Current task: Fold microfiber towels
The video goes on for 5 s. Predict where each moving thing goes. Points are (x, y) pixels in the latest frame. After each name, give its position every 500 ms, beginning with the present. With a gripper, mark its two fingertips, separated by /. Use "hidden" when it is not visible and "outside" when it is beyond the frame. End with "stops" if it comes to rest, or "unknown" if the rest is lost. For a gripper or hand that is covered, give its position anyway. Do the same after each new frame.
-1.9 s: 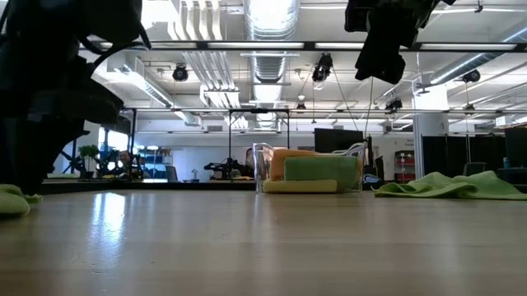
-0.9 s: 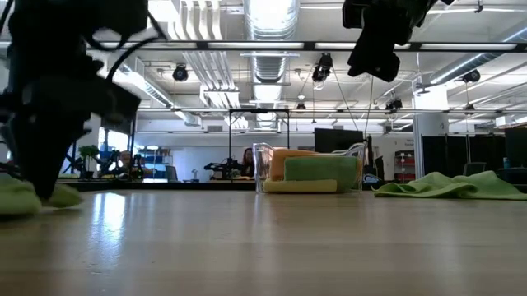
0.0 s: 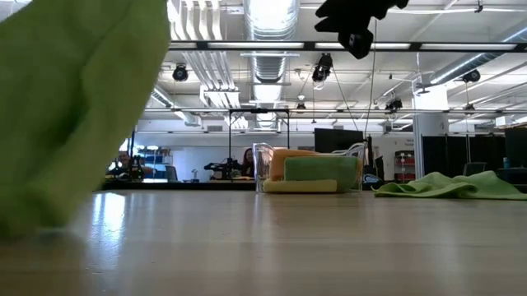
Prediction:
green microfiber towel: (70, 119) (171, 141) (181, 138) (189, 136) (184, 136) (180, 137) (180, 137) (217, 131) (265, 124) (258, 135) (259, 143)
robot's left gripper: outside outside outside outside outside outside outside outside (195, 17)/(195, 16) (187, 62)/(187, 61) (184, 74)/(184, 64)
robot's right gripper: (317, 18)/(316, 29) (318, 10)/(316, 26) outside/(311, 14) (290, 52)/(288, 69) (276, 119)/(276, 129) (263, 122)/(264, 130) (252, 154)/(253, 158) (284, 129)/(284, 129) (307, 50)/(307, 50) (313, 66)/(313, 66) (313, 65)/(313, 66)

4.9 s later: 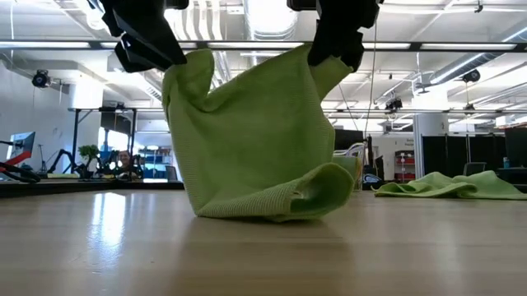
green microfiber towel: (258, 141) (266, 147) (275, 152) (274, 153) (266, 149) (260, 146) (254, 143) (244, 140) (244, 134) (259, 135) (272, 137)
robot's left gripper: (184, 74)/(184, 64) (185, 75)/(182, 66) (227, 96)/(229, 91) (262, 74)/(265, 69) (260, 75)/(265, 73) (238, 91)/(241, 93) (231, 100)/(233, 103) (249, 95)/(251, 94) (268, 76)/(272, 70) (290, 91)/(295, 86) (294, 83)/(294, 83)
robot's right gripper: (313, 65)/(313, 65) (313, 64)/(313, 64) (297, 50)/(297, 50) (288, 55)/(288, 55) (271, 38)/(271, 38) (278, 31)/(278, 31) (279, 14)/(279, 14) (271, 5)/(271, 5) outside outside outside

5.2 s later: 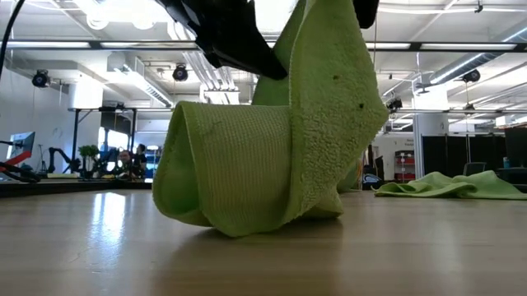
green microfiber towel: (276, 137) (266, 138) (337, 136) (373, 130) (322, 104) (288, 86) (285, 66) (295, 50) (300, 55) (298, 102) (294, 137)
robot's left gripper: (283, 77)/(283, 77) (302, 89)/(302, 89) (301, 102)/(301, 102) (258, 81)/(258, 81) outside outside outside outside outside outside (202, 88)/(202, 88)
robot's right gripper: outside outside outside outside outside outside outside outside outside outside (387, 67)/(387, 67)

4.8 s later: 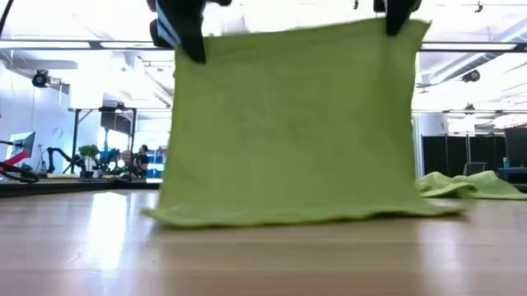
green microfiber towel: (296, 130) (290, 147) (284, 164) (281, 175) (284, 176) (286, 178) (287, 185) (286, 189) (284, 195) (282, 201) (277, 206)
robot's left gripper: (201, 62)/(201, 62) (211, 110)/(211, 110) (214, 118)/(214, 118) (207, 129)/(207, 129) (197, 140)/(197, 140) (187, 155)/(187, 155) (193, 172)/(193, 172) (195, 171)/(195, 169) (195, 121)/(193, 104) (191, 172)/(191, 168) (154, 214)/(151, 210)
robot's right gripper: (394, 33)/(394, 33) (358, 95)/(358, 95) (341, 123)/(341, 123) (363, 154)/(363, 154) (383, 170)/(383, 170) (388, 165)/(388, 165) (392, 168)/(391, 168) (395, 170)/(388, 167) (439, 151)/(431, 151) (437, 124)/(433, 128) (430, 118)/(427, 124)

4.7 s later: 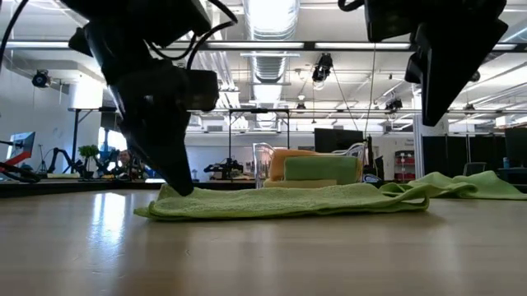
green microfiber towel: (282, 203) (274, 207) (267, 212) (259, 216) (259, 216) (259, 216) (250, 216) (229, 210) (219, 209) stops
robot's left gripper: (184, 191)/(185, 189) (161, 218)/(157, 208) (220, 131)/(219, 112) (220, 130)/(223, 122) (198, 146)/(200, 141) (198, 146)/(200, 141) (196, 148)/(197, 142) (195, 148)/(196, 143) (189, 135)/(186, 128) (154, 98)/(150, 96) (144, 81)/(132, 76)
robot's right gripper: (433, 119)/(429, 125) (430, 118)/(427, 124) (408, 124)/(409, 129) (387, 170)/(389, 171) (395, 194)/(395, 194) (365, 187)/(365, 187) (353, 203)/(353, 203) (292, 203)/(292, 203) (278, 164)/(278, 164) (321, 118)/(321, 118) (321, 72)/(321, 76)

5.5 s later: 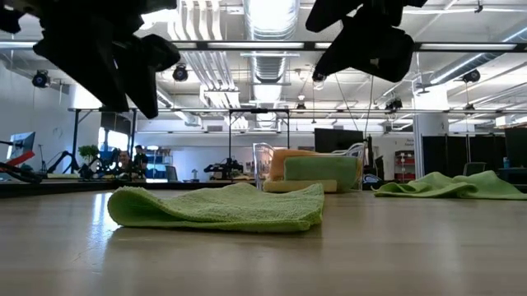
green microfiber towel: (219, 209) (219, 209) (219, 209) (221, 209) (226, 207) (233, 204) (237, 202) (242, 200) (245, 197) (252, 193) (254, 173)
robot's left gripper: (151, 112)/(126, 109) (148, 141)/(110, 143) (145, 187)/(97, 199) (154, 216)/(112, 235) (145, 219)/(143, 220) (151, 169)/(151, 169) (172, 164)/(172, 164) (178, 166)/(178, 166) (182, 162)/(182, 162) (182, 155)/(182, 155) (177, 146)/(177, 146)
robot's right gripper: (315, 32)/(321, 69) (304, 43)/(308, 74) (297, 52)/(301, 83) (296, 54)/(299, 85) (302, 46)/(304, 81) (315, 39)/(310, 76) (313, 25)/(303, 64) (299, 87)/(290, 119) (306, 198)/(298, 210) (334, 225)/(330, 227) (337, 180)/(337, 180)

